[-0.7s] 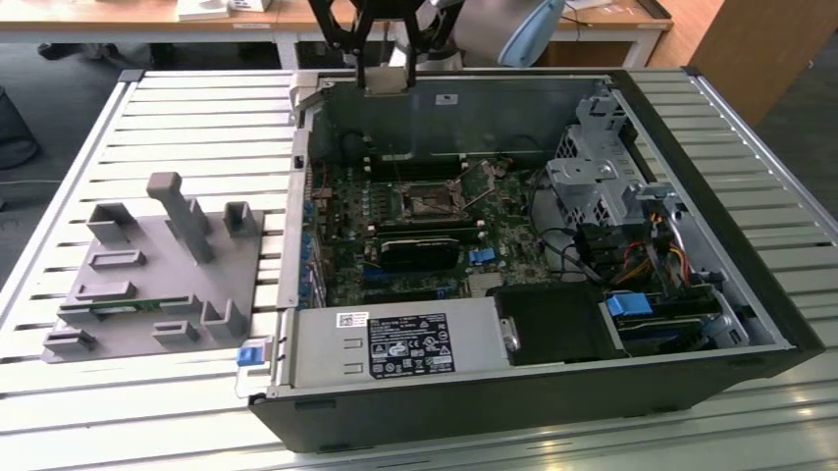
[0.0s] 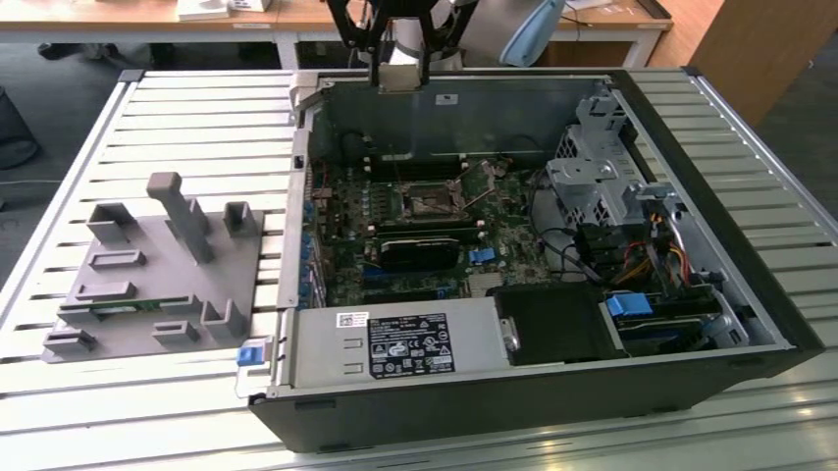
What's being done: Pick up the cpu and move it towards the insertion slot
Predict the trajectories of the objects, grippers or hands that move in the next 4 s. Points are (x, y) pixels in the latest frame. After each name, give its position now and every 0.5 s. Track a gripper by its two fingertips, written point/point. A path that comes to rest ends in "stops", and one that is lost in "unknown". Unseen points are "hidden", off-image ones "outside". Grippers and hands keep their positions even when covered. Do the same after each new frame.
silver square CPU: (398, 79) (407, 77) (415, 75) (421, 73) (428, 71) (437, 70) (448, 69) (455, 69) (460, 69)
gripper: (419, 78)/(377, 79) (428, 77)/(386, 77) (435, 75)/(394, 76) (441, 72)/(400, 73) (446, 71)/(406, 72) (455, 70)/(415, 71) (466, 70)/(426, 70) (476, 70)/(437, 70) (478, 70)/(439, 70)

